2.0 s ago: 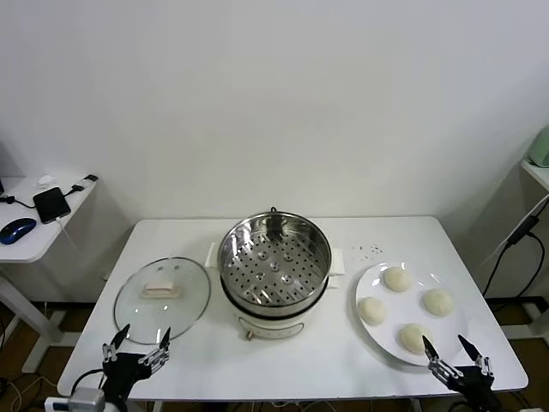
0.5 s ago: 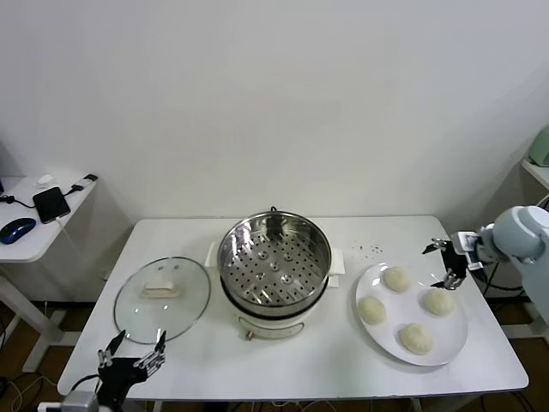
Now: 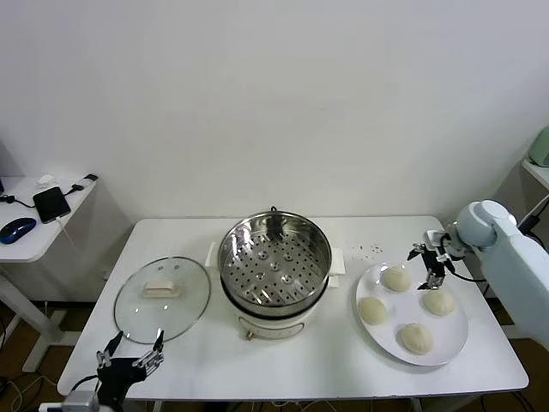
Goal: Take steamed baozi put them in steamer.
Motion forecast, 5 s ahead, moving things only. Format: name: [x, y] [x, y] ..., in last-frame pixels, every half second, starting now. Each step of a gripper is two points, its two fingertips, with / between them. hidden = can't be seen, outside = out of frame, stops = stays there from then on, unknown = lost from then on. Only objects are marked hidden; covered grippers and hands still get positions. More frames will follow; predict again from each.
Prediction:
white steamed baozi: [396, 278] [396, 278] [396, 278] [396, 277] [392, 264] [362, 225] [304, 203] [292, 215] [280, 228] [271, 239] [271, 238]
robot's right gripper: [405, 264]/[414, 293] [398, 267]/[406, 295] [396, 268]/[403, 296] [396, 272]/[401, 292] [395, 256]/[398, 274] [343, 206]/[350, 223] [291, 202]/[308, 214] [272, 217]/[291, 223] [267, 230]/[287, 235] [263, 237]/[285, 242] [263, 229]/[293, 237]

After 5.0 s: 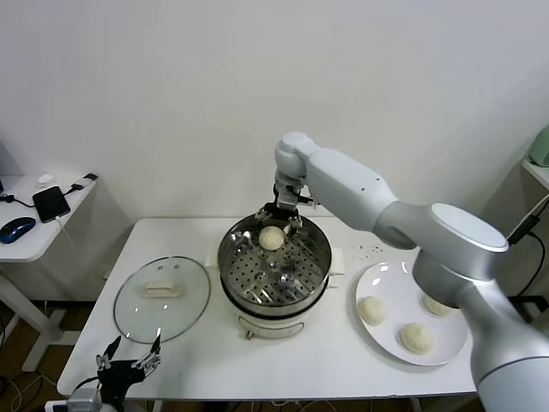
white steamed baozi: [371, 310] [371, 310] [371, 310] [371, 310] [371, 310] [371, 310] [371, 310] [375, 296] [380, 280] [347, 270] [306, 263]
robot's left gripper: [119, 338]/[157, 336] [123, 331]/[162, 330] [127, 328]/[165, 327] [125, 333]/[164, 332] [127, 336]/[165, 336] [128, 338]/[165, 338] [128, 338]/[165, 338] [128, 338]/[166, 337] [130, 330]/[167, 330] [124, 322]/[162, 322] [126, 314]/[164, 314]
robot's right gripper: [263, 229]/[293, 237] [304, 203]/[333, 225] [366, 232]/[379, 264] [376, 277]/[385, 309] [374, 295]/[383, 326] [369, 298]/[378, 329] [367, 296]/[375, 326] [370, 303]/[374, 322] [378, 272]/[383, 290] [343, 221]/[348, 238] [286, 221]/[288, 238]

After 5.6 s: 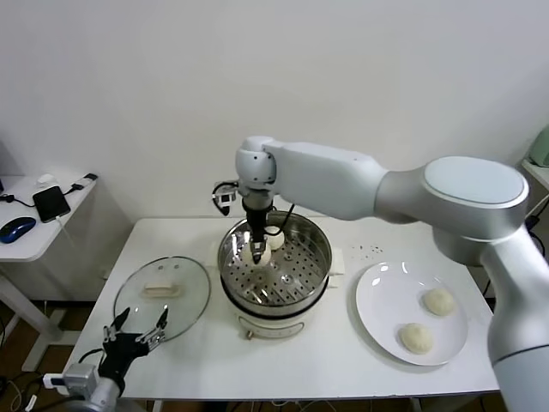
white steamed baozi: [256, 254] [251, 259] [247, 264] [244, 269] stops
white steamed baozi: [416, 338] [416, 338] [416, 338] [416, 338] [416, 338] [416, 338] [416, 338] [416, 338] [416, 336] [415, 334] [401, 303]
robot's left gripper: [128, 310]/[165, 311] [129, 312]/[166, 311] [132, 313]/[169, 313] [134, 319]/[171, 319] [139, 326]/[176, 326] [139, 331]/[175, 330] [140, 331]/[175, 330] [139, 333]/[174, 332] [140, 333]/[175, 332] [140, 333]/[176, 333] [144, 330]/[179, 329]
robot's right gripper: [254, 250]/[256, 269] [246, 256]/[248, 280] [258, 239]/[262, 269] [329, 221]/[338, 253] [395, 275]/[410, 309] [412, 309]/[429, 343] [413, 318]/[430, 352] [409, 321]/[424, 355] [408, 323]/[421, 357] [410, 327]/[420, 353] [413, 310]/[421, 332]

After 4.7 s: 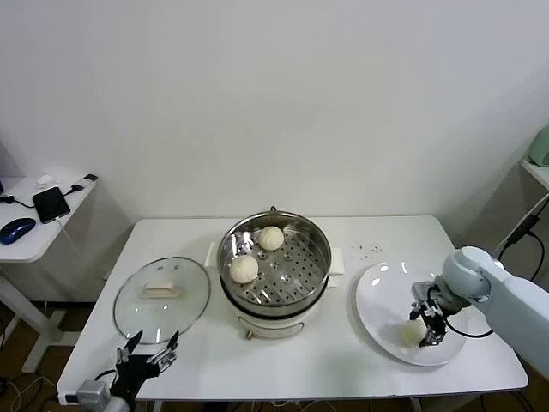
white steamed baozi: [415, 333] [392, 283] [365, 246] [322, 261] [286, 276] [277, 284] [272, 289] stops
robot's left gripper: [141, 333]/[176, 333] [143, 326]/[179, 326] [130, 320]/[167, 319] [127, 319]/[165, 317] [128, 317]/[165, 314] [129, 316]/[166, 314] [130, 317]/[167, 314] [135, 316]/[172, 314] [137, 321]/[172, 318] [134, 326]/[169, 324] [132, 328]/[168, 325]
robot's right gripper: [411, 324]/[420, 348] [408, 289]/[415, 310] [351, 225]/[361, 244] [291, 245]/[312, 258] [272, 281]/[296, 282] [263, 295]/[287, 292] [262, 274]/[298, 278] [329, 226]/[353, 254] [400, 244]/[415, 274] [432, 271]/[447, 301] [433, 282]/[448, 312]

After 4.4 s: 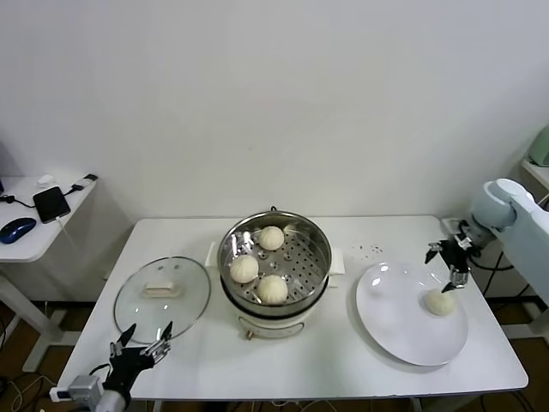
white steamed baozi: [438, 301] [438, 301] [438, 301] [437, 300] [435, 300] [423, 281] [402, 250] [346, 233] [308, 242] [299, 252] [299, 254]
robot's left gripper: [134, 326]/[170, 323] [132, 328]/[168, 325] [132, 329]/[168, 326] [132, 329]/[167, 326] [132, 329]/[168, 326] [134, 328]/[169, 325] [136, 319]/[172, 318] [136, 311]/[172, 311] [132, 307]/[169, 306] [136, 307]/[172, 306] [137, 308]/[173, 307]
robot's right gripper: [428, 266]/[443, 296] [434, 280]/[449, 310] [432, 289]/[446, 318] [430, 290]/[444, 319] [431, 291]/[444, 319] [432, 288]/[441, 307] [407, 250]/[413, 270] [343, 224]/[346, 244] [304, 238]/[306, 256] [299, 247]/[301, 265] [304, 239]/[307, 266]

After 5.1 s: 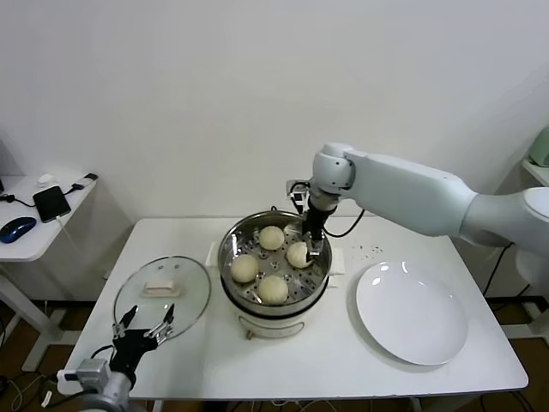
robot's left gripper: [136, 308]/[172, 306] [131, 296]/[168, 293] [133, 287]/[171, 283] [128, 279]/[167, 282] [120, 270]/[145, 289] [126, 274]/[135, 296] [142, 274]/[150, 296] [145, 273]/[153, 294] [145, 270]/[153, 291] [148, 265]/[156, 285] [149, 258]/[158, 279]
robot's right gripper: [307, 237]/[309, 264] [301, 196]/[295, 226] [340, 159]/[316, 177] [397, 226]/[369, 228] [411, 266]/[383, 264] [417, 280]/[388, 277] [420, 290]/[391, 286] [420, 293]/[391, 289] [419, 295]/[390, 291] stops

